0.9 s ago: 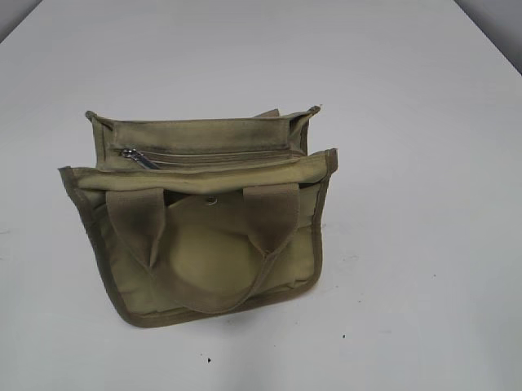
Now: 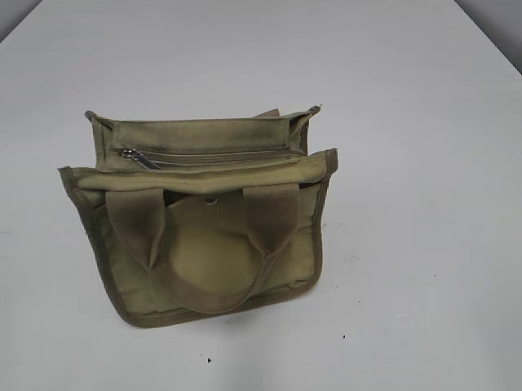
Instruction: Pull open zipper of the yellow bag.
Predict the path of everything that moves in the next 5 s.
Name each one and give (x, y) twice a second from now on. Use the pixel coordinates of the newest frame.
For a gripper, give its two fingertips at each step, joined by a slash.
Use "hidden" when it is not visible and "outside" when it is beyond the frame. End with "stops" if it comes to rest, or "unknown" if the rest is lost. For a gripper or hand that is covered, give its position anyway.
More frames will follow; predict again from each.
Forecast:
yellow canvas bag: (202, 213) (202, 213) (202, 213) (203, 213) (204, 212) (205, 212) (206, 210) (208, 209) (205, 205) (207, 205) (210, 204)
robot's left gripper: outside outside outside (71, 133)/(93, 111) (132, 149)/(157, 130) (153, 129)/(154, 129) (163, 119)/(164, 119) (163, 121)/(163, 121) (169, 111)/(169, 111) (171, 113)/(171, 113) (166, 115)/(167, 114)
robot's right gripper: outside outside outside (344, 128)/(379, 91) (242, 122)/(271, 83) (163, 125)/(182, 93) (151, 143)/(171, 114) (152, 158)/(164, 142) (152, 149)/(160, 139) (165, 153)/(165, 153) (263, 164)/(263, 164)

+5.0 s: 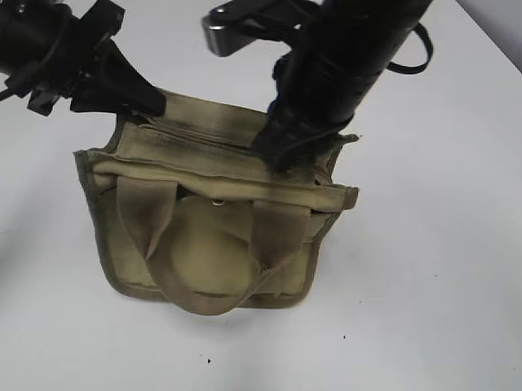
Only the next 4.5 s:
robot's left gripper: (166, 115)/(166, 115) (164, 117)/(164, 116) (128, 109)/(150, 97) outside outside stops
robot's right gripper: (273, 165)/(274, 165) (368, 172)/(368, 172) (373, 144)/(402, 132) (520, 293)/outside outside stops

